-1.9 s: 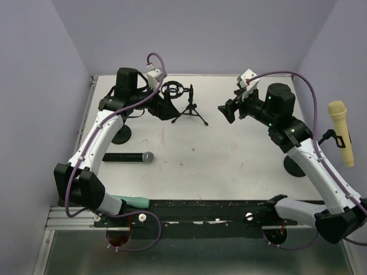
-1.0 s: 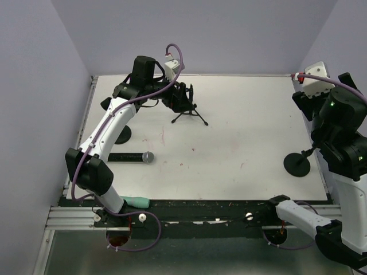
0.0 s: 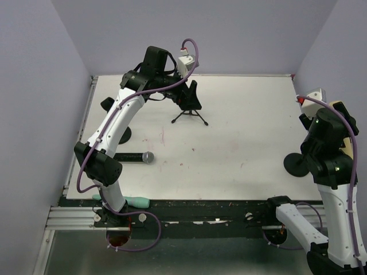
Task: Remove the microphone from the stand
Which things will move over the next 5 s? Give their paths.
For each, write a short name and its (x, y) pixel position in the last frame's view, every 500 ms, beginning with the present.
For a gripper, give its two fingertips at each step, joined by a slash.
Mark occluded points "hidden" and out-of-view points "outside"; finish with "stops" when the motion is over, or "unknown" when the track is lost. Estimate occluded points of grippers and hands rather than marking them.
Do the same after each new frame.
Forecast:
cream microphone: (341, 132) (341, 132) (339, 127) (323, 111) (275, 85) (224, 86) (214, 90) (206, 95) (206, 95) (205, 96) (203, 97)
black round-base microphone stand: (310, 155) (310, 155) (310, 153) (298, 142) (254, 116) (214, 121) (202, 128) (201, 129) (200, 130) stops
robot's left gripper: (193, 95)/(201, 107) (192, 100)/(201, 111) (192, 101)/(201, 112) (190, 101)/(199, 113) (179, 95)/(190, 107) (172, 93)/(183, 107) (181, 85)/(190, 100) (188, 91)/(196, 106) (191, 90)/(201, 103) (189, 87)/(199, 100) (184, 84)/(195, 99)
robot's right gripper: (331, 125)/(354, 118) (331, 123)/(352, 118) (333, 119)/(344, 117) (314, 100)/(324, 96) (262, 84)/(269, 77) (216, 88)/(220, 79) (211, 94)/(218, 77) (214, 109)/(219, 90) (210, 111)/(213, 94) (210, 111)/(213, 101) (210, 109)/(216, 93)

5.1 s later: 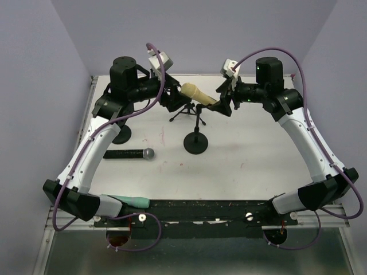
cream microphone: (203, 97) (204, 98) (204, 97) (204, 91) (209, 81) (224, 54) (211, 53) (204, 60) (199, 65) (198, 66) (195, 65)
robot's left gripper: (180, 83)/(191, 98) (180, 111)/(187, 125) (198, 109)/(203, 118) (202, 109)/(204, 113) (203, 109)/(205, 113) (203, 100)/(210, 114) (191, 62)/(205, 82) (196, 65)/(203, 79) (201, 73)/(204, 79) (203, 70)/(206, 78) (204, 70)/(206, 77)
robot's right gripper: (210, 107)/(216, 91) (197, 108)/(200, 92) (191, 102)/(193, 91) (191, 101)/(193, 93) (211, 60)/(216, 52) (215, 53)/(222, 46) (201, 48)/(206, 42) (194, 61)/(195, 53) (191, 63)/(191, 56) (190, 64)/(190, 57) (188, 64)/(188, 57)

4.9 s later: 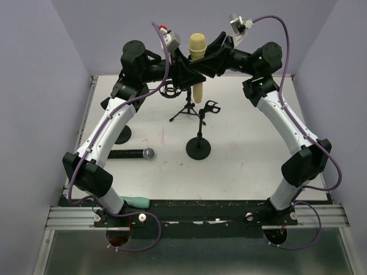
cream microphone: (197, 66) (179, 62) (148, 115) (131, 166) (126, 171) stops
robot's left gripper: (204, 70)/(206, 77) (190, 67)/(192, 73) (151, 112)/(154, 120) (131, 167)/(130, 174) (124, 167)/(123, 177) (136, 150)/(134, 163) (186, 104)/(188, 119) (208, 103)/(209, 113) (207, 103)/(210, 114) (207, 104)/(210, 114) (195, 111)/(199, 123)
robot's right gripper: (188, 64)/(188, 57) (189, 72)/(192, 57) (204, 83)/(215, 66) (204, 88)/(215, 72) (204, 88)/(215, 74) (212, 89)/(224, 79) (217, 95)/(229, 85) (221, 106)/(232, 94) (217, 108)/(224, 98) (214, 95)/(222, 86) (220, 107)/(229, 98)

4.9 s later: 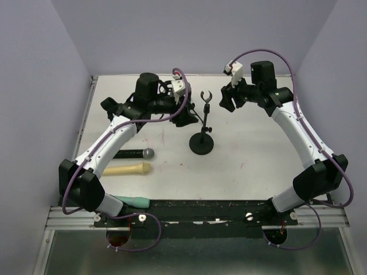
black round-base microphone stand: (203, 128) (203, 128) (203, 129) (197, 129) (195, 129) (195, 129) (195, 129) (195, 129) (194, 122) (192, 127) (194, 130)
robot's left gripper: (195, 108)/(199, 120) (206, 104)/(209, 113) (211, 107)/(212, 111) (201, 106)/(203, 109) (201, 105)/(203, 108) (201, 105)/(203, 109) (201, 106)/(203, 109) (201, 106)/(203, 109) (200, 102)/(202, 105) (198, 105)/(200, 109) (197, 106)/(199, 109)
robot's right gripper: (220, 104)/(229, 95) (227, 116)/(236, 109) (221, 122)/(226, 121) (215, 125)/(217, 128) (203, 127)/(204, 130) (202, 126)/(202, 128) (201, 125)/(202, 128) (202, 128)/(202, 130) (200, 121)/(200, 122) (200, 128)/(200, 127) (202, 127)/(203, 122)

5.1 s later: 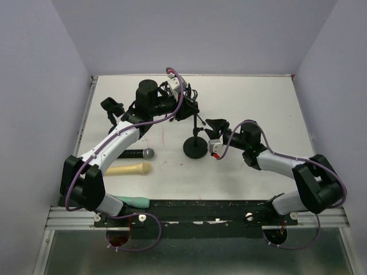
robot's left gripper: (197, 107)/(199, 110) (197, 108)/(199, 111) (197, 108)/(199, 111) (197, 107)/(199, 110) (197, 107)/(199, 110) (196, 106)/(197, 109) (194, 103)/(196, 106) (192, 102)/(194, 104) stops
robot's right gripper: (205, 128)/(206, 120) (228, 98)/(234, 89) (215, 115)/(217, 117) (204, 124)/(205, 127) (199, 126)/(200, 129) (200, 127)/(200, 127) (192, 119)/(192, 119) (194, 124)/(196, 117) (196, 130)/(197, 123) (195, 131)/(196, 126) (194, 128)/(194, 126)

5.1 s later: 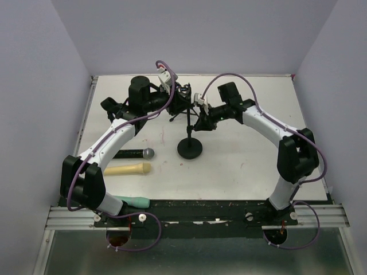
robot's left gripper: (190, 101)/(192, 103) (189, 101)/(191, 103) (189, 99)/(191, 101) (189, 97)/(191, 99) (189, 98)/(191, 100) (189, 98)/(191, 100) (189, 98)/(191, 100) (189, 98)/(191, 100) (189, 97)/(191, 100) stops
robot's right gripper: (194, 129)/(194, 127) (194, 129)/(194, 127) (209, 126)/(213, 114) (197, 119)/(201, 113) (197, 125)/(200, 122) (198, 130)/(201, 128) (196, 124)/(200, 120) (194, 126)/(196, 125) (194, 124)/(194, 124) (190, 121)/(191, 120) (198, 125)/(198, 116)

